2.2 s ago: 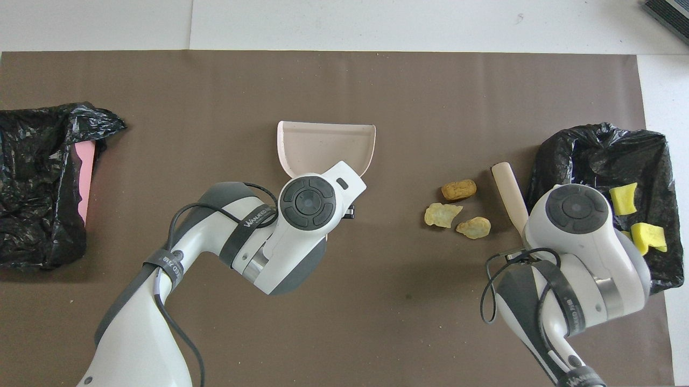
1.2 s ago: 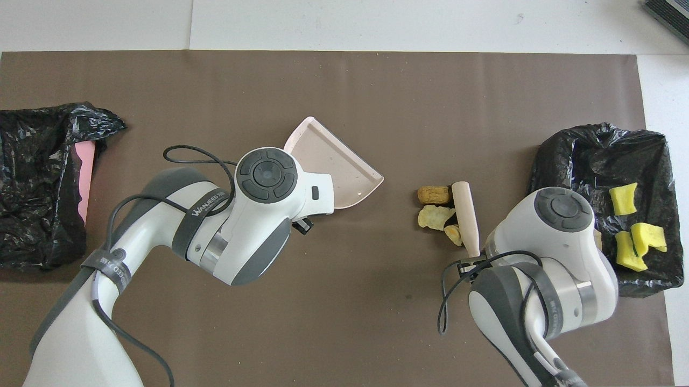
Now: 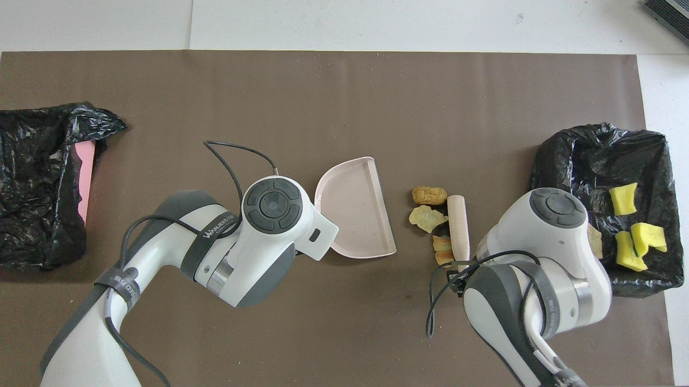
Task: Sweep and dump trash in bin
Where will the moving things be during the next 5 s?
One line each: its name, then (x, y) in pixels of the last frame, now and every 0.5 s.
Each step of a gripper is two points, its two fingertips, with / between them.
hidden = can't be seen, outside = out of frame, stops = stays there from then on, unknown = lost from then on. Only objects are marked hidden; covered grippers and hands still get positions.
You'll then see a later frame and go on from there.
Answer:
pink dustpan: (347, 211) (345, 214) (342, 214) (339, 212) (338, 212) (336, 212) (334, 211) (301, 200) (216, 188) (126, 198) (59, 214)
beige hand brush: (462, 255) (415, 255) (416, 241) (455, 221) (445, 224) (408, 244) (389, 253) (390, 270) (365, 305) (356, 311) (358, 313)
orange-brown oblong scrap: (428, 196) (407, 186) (403, 184) (403, 184) (397, 186) (369, 190) (339, 187) (308, 172) (229, 160) (144, 171) (80, 186)
pale yellow irregular scrap: (427, 218) (380, 218) (356, 214) (357, 209) (357, 206) (347, 210) (329, 213) (296, 200) (213, 189) (125, 201) (60, 216)
yellow and orange striped scrap: (444, 249) (403, 253) (397, 250) (396, 241) (396, 239) (390, 240) (376, 241) (344, 228) (267, 218) (173, 236) (105, 258)
robot's left gripper: (293, 227)/(290, 214) (292, 232)/(289, 218) (291, 233)/(288, 220) (290, 235)/(286, 222) (290, 235)/(285, 222) (289, 236)/(284, 224) (286, 235)/(282, 222) (245, 215)/(241, 202) (158, 205)/(154, 190) (50, 216)/(48, 201) outside
robot's right gripper: (470, 290)/(459, 290) (408, 292)/(397, 291) (419, 288)/(408, 287) (475, 245)/(463, 247) (452, 260)/(441, 263) (394, 294)/(384, 296) (412, 289)/(401, 290) (396, 324)/(383, 323) (367, 354)/(354, 354) stops

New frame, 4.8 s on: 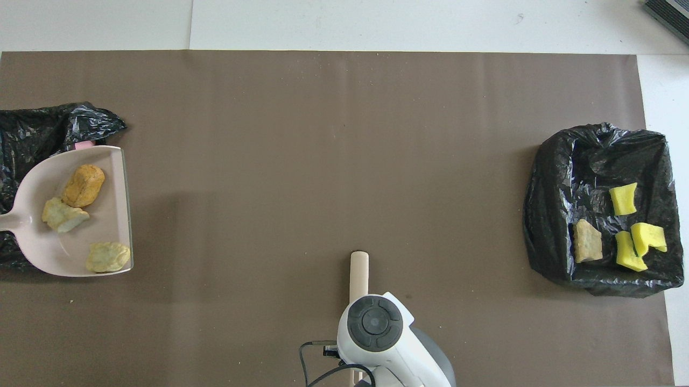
pink dustpan: (62, 213) (53, 216) (3, 215) hidden hidden hidden (11, 167) (95, 169) (183, 156) (202, 152) (294, 134)
orange-brown oblong scrap: (83, 185) (74, 189) (4, 190) hidden hidden (1, 195) hidden hidden hidden hidden (1, 195)
pale yellow irregular scrap: (64, 215) (54, 218) (1, 220) hidden hidden (1, 231) (1, 231) (1, 231) hidden hidden (1, 231)
yellow and orange striped scrap: (108, 257) (99, 260) (36, 259) hidden (22, 220) (26, 220) (26, 220) (26, 220) hidden hidden (26, 220)
robot's left gripper: outside outside outside outside outside outside outside (24, 206)/(14, 193) (161, 198)/(148, 190) (272, 194)/(259, 191) (326, 185)/(312, 184)
robot's right gripper: (361, 353)/(350, 352) (362, 350)/(350, 350) (368, 343)/(334, 343) (392, 291)/(347, 289) (450, 237)/(399, 234) (485, 219)/(429, 214) (523, 208)/(464, 206) (633, 187)/(571, 184) (667, 186)/(605, 189) stops

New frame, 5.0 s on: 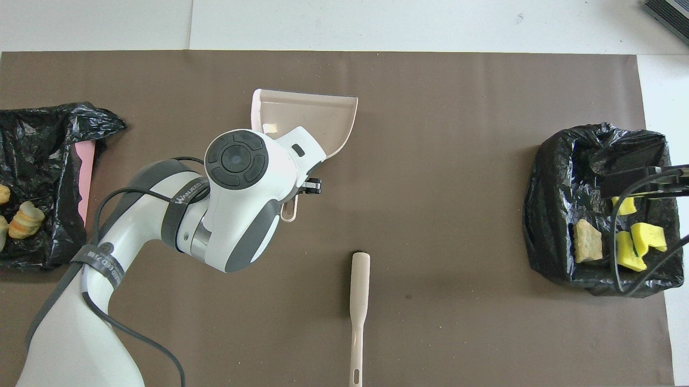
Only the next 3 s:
pink dustpan: (301, 132) (344, 143) stops
robot's left gripper: (329, 185)/(315, 185) (357, 191)/(343, 192) (366, 185)/(335, 188) (304, 185)/(258, 183) (173, 191)/(120, 184) (59, 195)/outside (37, 199)/outside
robot's right gripper: (669, 189)/(607, 190) (667, 190)/(605, 191) (669, 196)/(607, 197) (670, 199)/(608, 200) stops

